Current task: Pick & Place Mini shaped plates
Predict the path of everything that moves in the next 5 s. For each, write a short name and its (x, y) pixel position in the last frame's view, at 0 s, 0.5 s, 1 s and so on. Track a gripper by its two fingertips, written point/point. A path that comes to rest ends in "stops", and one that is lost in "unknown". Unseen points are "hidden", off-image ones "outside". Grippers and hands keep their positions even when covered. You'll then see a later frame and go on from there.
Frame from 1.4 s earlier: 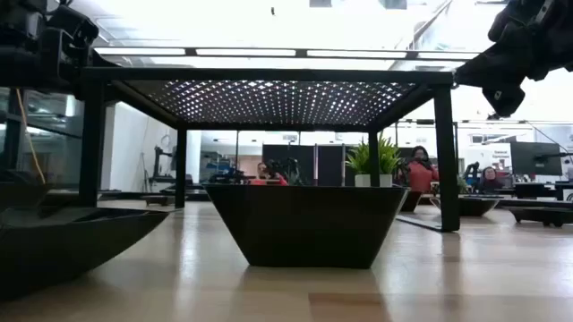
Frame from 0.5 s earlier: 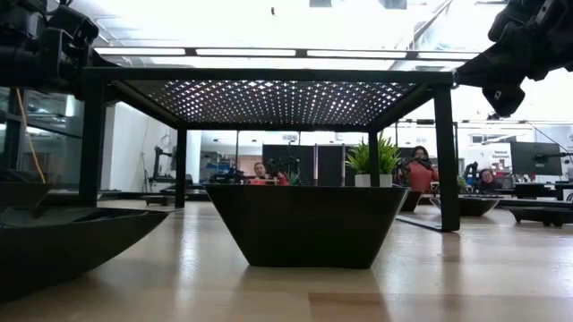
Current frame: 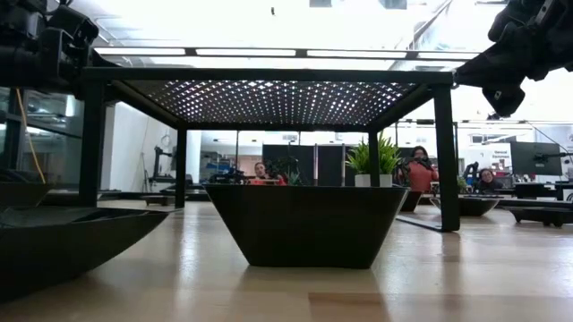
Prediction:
robot's right gripper: (457, 73)/(454, 80) (456, 74)/(454, 80) (455, 75)/(452, 80) (451, 76)/(449, 81) (432, 62)/(433, 68) (435, 64)/(437, 69) (475, 90)/(479, 92) (470, 128)/(486, 128) (470, 151)/(494, 149) (475, 189)/(500, 190) (471, 204)/(494, 204)

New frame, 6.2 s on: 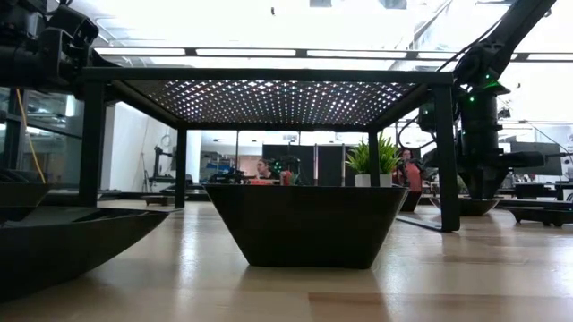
small black dish: hidden hidden (451, 183) (437, 156) (418, 122) (397, 107) (375, 94) (358, 94) stops
robot's right gripper: (478, 208)/(484, 208) (478, 206)/(480, 207) (465, 186)/(465, 186) (448, 149)/(448, 149) (432, 118)/(432, 118) (411, 95)/(411, 96) (388, 84)/(388, 84) (366, 89)/(366, 89) (373, 96)/(374, 98) (374, 95)/(383, 103) (408, 73)/(418, 82)

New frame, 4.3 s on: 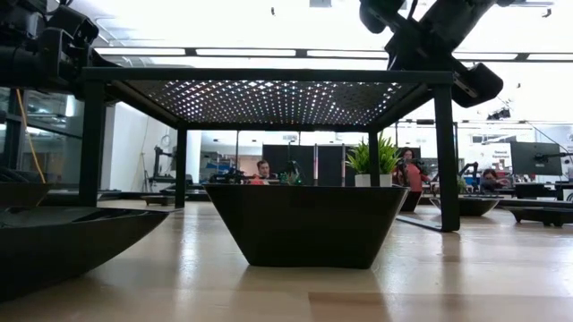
small black dish: (360, 96) (360, 96) (360, 96) (360, 96) (360, 96) (360, 96) (360, 96) (361, 83) (357, 81) (350, 90) (346, 93)
robot's right gripper: (375, 98)/(381, 103) (390, 83)/(400, 92) (452, 79)/(462, 87) (541, 112)/(553, 114) (569, 142)/outside (540, 142)/(552, 145) (528, 175)/(542, 177) (532, 211)/(552, 209) (526, 206)/(546, 206) (536, 193)/(553, 195) (553, 193)/outside

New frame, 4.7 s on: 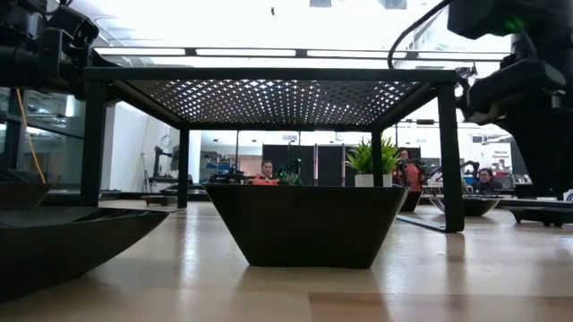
black footed mini plate: (543, 216) (543, 216) (543, 216) (543, 216) (540, 216) (539, 216) (538, 215) (531, 212) (498, 178) (478, 137) (455, 76)
robot's right gripper: (542, 191)/(559, 193) outside outside (567, 222)/outside (560, 224)/outside (564, 221)/outside (568, 220)/(571, 221) (553, 204)/(555, 205) (513, 174)/(514, 175) (498, 136)/(499, 137) (479, 74)/(480, 75)

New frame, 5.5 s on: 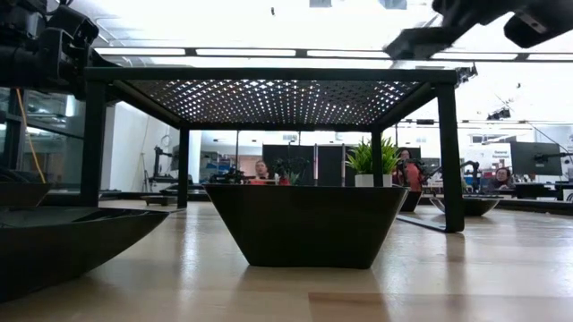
black footed mini plate: (418, 44) (387, 48) (356, 53) (346, 57) (348, 64) (346, 73) (346, 79) stops
robot's right gripper: (438, 46)/(439, 47) (374, 43)/(376, 44) (361, 56)/(363, 57) (365, 60)/(366, 61) (365, 68)/(367, 69) (362, 76)/(363, 77) (365, 80)/(368, 82) (362, 77)/(372, 84) (417, 61)/(429, 68) outside outside

